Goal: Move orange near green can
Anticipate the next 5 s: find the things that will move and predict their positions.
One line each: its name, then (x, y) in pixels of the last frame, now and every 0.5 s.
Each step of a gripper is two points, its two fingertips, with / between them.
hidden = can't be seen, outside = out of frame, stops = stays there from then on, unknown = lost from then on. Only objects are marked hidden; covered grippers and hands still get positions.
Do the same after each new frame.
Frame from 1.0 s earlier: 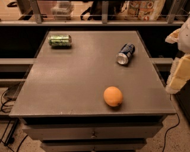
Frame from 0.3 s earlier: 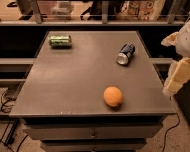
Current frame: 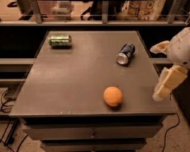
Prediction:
orange: (113, 96) (113, 96) (113, 96) (113, 96) (113, 96) (113, 97) (113, 98) (116, 90) (115, 73) (106, 71) (96, 70)
robot gripper: (150, 50)/(156, 98) (145, 50)/(150, 99) (140, 52)/(145, 100) (128, 60)/(132, 107) (116, 68)/(120, 115) (107, 78)/(110, 118) (106, 90)/(107, 115) (108, 83)/(108, 103) (107, 67)/(107, 86) (98, 65)/(97, 84) (88, 63)/(87, 82)

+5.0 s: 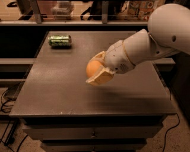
orange: (96, 70) (81, 61) (80, 55) (81, 52) (83, 53) (85, 54) (85, 54) (83, 52) (83, 48) (82, 43) (80, 40)
robot gripper: (88, 63)/(87, 82) (75, 55)/(73, 72) (74, 49)/(72, 65) (77, 46)/(73, 61) (79, 48)/(75, 61) (81, 49)/(77, 61) (81, 50)/(77, 61) (80, 48)/(75, 58) (79, 43)/(75, 53) (79, 38)/(74, 48) (77, 36)/(72, 46)

